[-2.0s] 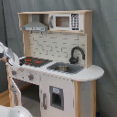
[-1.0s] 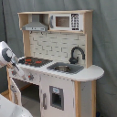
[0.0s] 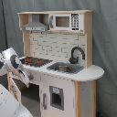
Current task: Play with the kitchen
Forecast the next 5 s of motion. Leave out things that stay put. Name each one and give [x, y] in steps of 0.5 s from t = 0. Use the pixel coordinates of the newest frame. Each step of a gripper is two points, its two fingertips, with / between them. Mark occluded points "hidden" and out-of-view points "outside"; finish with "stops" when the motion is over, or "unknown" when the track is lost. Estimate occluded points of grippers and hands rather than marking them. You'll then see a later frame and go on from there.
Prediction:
white toy oven door with window and gray handle: [16, 99] [16, 99] [16, 99] [16, 99] [16, 99] [16, 99] [16, 99] [14, 100] [12, 100] [10, 101] [7, 101]
gripper: [25, 84]/[28, 87] [27, 86]/[27, 86] [29, 88]/[29, 88] [31, 90]/[31, 90] [31, 92]/[31, 92] [30, 95]/[30, 95] [28, 96]/[28, 96] [25, 97]/[25, 97] [18, 99]/[18, 99] [12, 100]/[12, 100] [8, 101]/[8, 101]

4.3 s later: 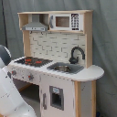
white toy oven door with window and gray handle: [10, 101] [8, 101] [7, 100] [6, 100] [5, 100] [5, 100] stops
gripper: [14, 100]/[14, 100] [10, 101]/[10, 101] [5, 102]/[5, 102] [1, 102]/[1, 102] [0, 100]/[0, 100] [2, 97]/outside [3, 94]/outside [5, 90]/[1, 99] [7, 87]/[3, 95] [7, 83]/[4, 92] [7, 80]/[4, 90]

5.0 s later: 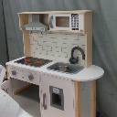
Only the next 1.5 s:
gripper: [7, 80]/[4, 90] [8, 79]/[6, 88] [7, 77]/[7, 87] [5, 76]/[6, 85]

